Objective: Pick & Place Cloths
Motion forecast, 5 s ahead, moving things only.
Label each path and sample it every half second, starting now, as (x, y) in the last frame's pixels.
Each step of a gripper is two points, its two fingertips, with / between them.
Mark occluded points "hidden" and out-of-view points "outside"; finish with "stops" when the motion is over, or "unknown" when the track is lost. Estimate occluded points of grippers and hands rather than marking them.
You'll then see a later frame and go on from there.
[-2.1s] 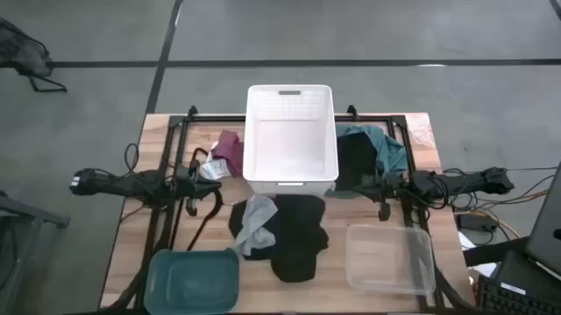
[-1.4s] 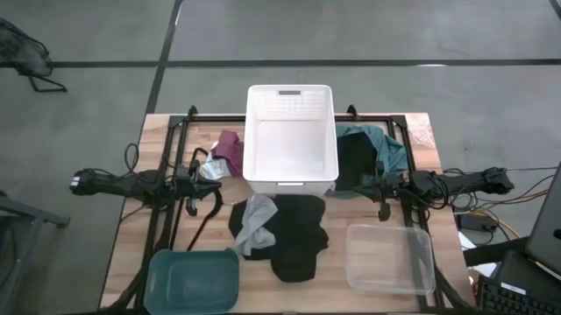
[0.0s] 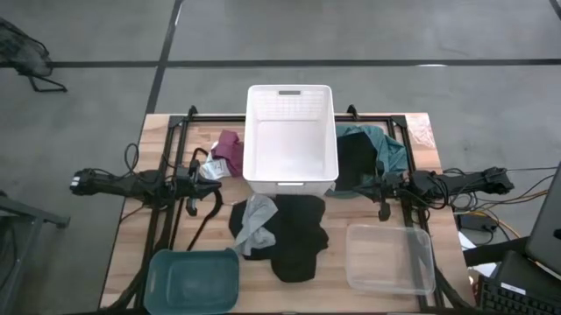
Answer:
small black cloth: (355, 161) (355, 161) (355, 161) (355, 161) (355, 160) (357, 153) (358, 146) (368, 154) (393, 185) (410, 213) (398, 234)
robot's right gripper: (353, 189)/(353, 189) (364, 175)/(364, 175) (369, 170)/(369, 170) (373, 170)/(380, 165) (363, 165)/(372, 155) (362, 163)/(367, 157) (365, 157)/(365, 156) (381, 144)/(382, 144) (410, 181)/(410, 181) (412, 202)/(412, 202) (406, 237)/(406, 237)

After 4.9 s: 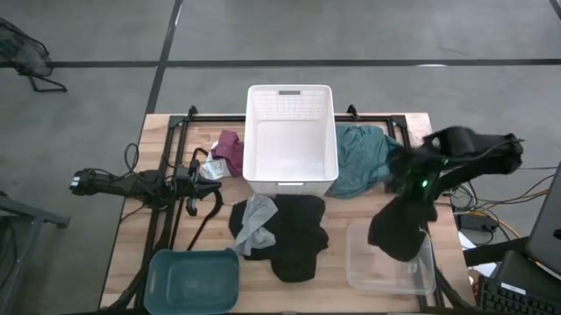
small black cloth: (399, 229) (396, 251) (385, 256) stops
teal cloth: (365, 160) (365, 160) (365, 160) (365, 160) (365, 160) (365, 160) (365, 160) (365, 160) (365, 160) (364, 157) (363, 139)
robot's right gripper: (406, 230)/(406, 230) (402, 255)/(402, 255) (398, 255)/(397, 249) (385, 236)/(384, 222) (368, 180)/(377, 170) (365, 155)/(381, 146) (371, 167)/(387, 159) (359, 168)/(374, 165) (361, 171)/(368, 170) (358, 162)/(358, 162) (370, 115)/(370, 115)

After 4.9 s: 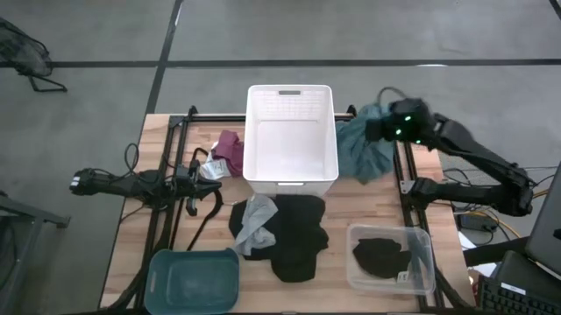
teal cloth: (364, 146) (361, 112) (330, 76) (311, 72) (294, 73) (280, 94) (306, 119) (287, 145) (284, 152) stops
robot's right gripper: (366, 125)/(366, 125) (375, 72)/(375, 72) (341, 21)/(341, 21) outside outside (296, 35)/(296, 35) (309, 77)/(309, 77) (277, 119)/(277, 119) (284, 135)/(284, 134) (280, 143)/(284, 135) (291, 126)/(292, 125)

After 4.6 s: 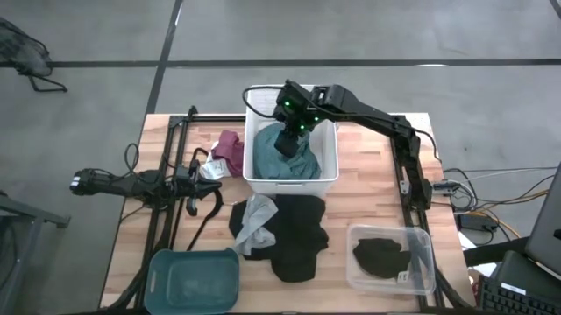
robot's left gripper: (221, 186)/(221, 187) (221, 186)/(221, 187) (221, 186)/(221, 187) (221, 186)/(221, 187) (221, 186)/(221, 187) (221, 186)/(221, 187) (221, 186)/(221, 187) (221, 186)/(221, 187) (221, 186)/(221, 187) (221, 181)/(221, 182) (197, 141)/(196, 141)
robot's right gripper: (279, 143)/(284, 135) (294, 125)/(294, 124) (334, 123)/(335, 123) (354, 147)/(354, 147) (366, 155)/(366, 155) (355, 172)/(355, 172) (353, 180)/(353, 180) stops

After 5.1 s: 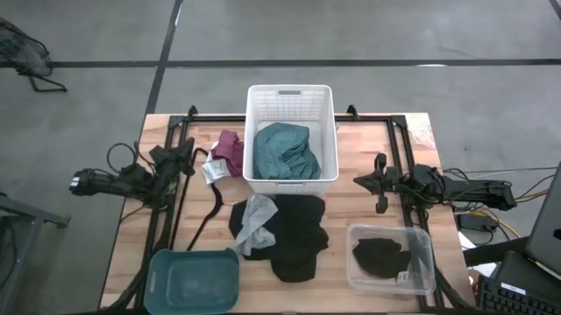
maroon cloth: (230, 152) (230, 152) (230, 152) (230, 152) (230, 152) (230, 152) (230, 153) (230, 154) (226, 154) (219, 154) (213, 152)
robot's left gripper: (196, 140)/(195, 140) (198, 138)/(198, 139) (207, 142)/(211, 144) (212, 152)/(223, 162) (212, 159)/(223, 166) (209, 138)/(221, 138) (221, 145)/(233, 146) (224, 150)/(232, 151) (224, 147)/(224, 148) (213, 148)/(213, 148) (195, 149)/(195, 149)

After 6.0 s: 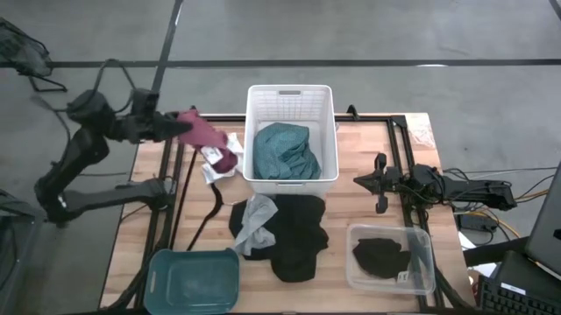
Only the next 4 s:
maroon cloth: (207, 139) (246, 162) (302, 175) (302, 189) (303, 190) (307, 187) (303, 179) (291, 167) (290, 172)
robot's left gripper: (215, 124)/(215, 124) (266, 147)/(266, 147) (295, 163)/(295, 163) (309, 174)/(309, 175) (314, 173)/(314, 173) (314, 166)/(314, 167) (301, 154)/(301, 154) (299, 150)/(299, 150) (290, 154)/(290, 154)
robot's right gripper: (353, 180)/(353, 180) (353, 179)/(353, 179) (353, 179)/(353, 179) (355, 177)/(355, 177) (382, 156)/(382, 156) (338, 172)/(338, 172) (323, 174)/(321, 168) (297, 181)/(295, 164) (311, 181)/(310, 164)

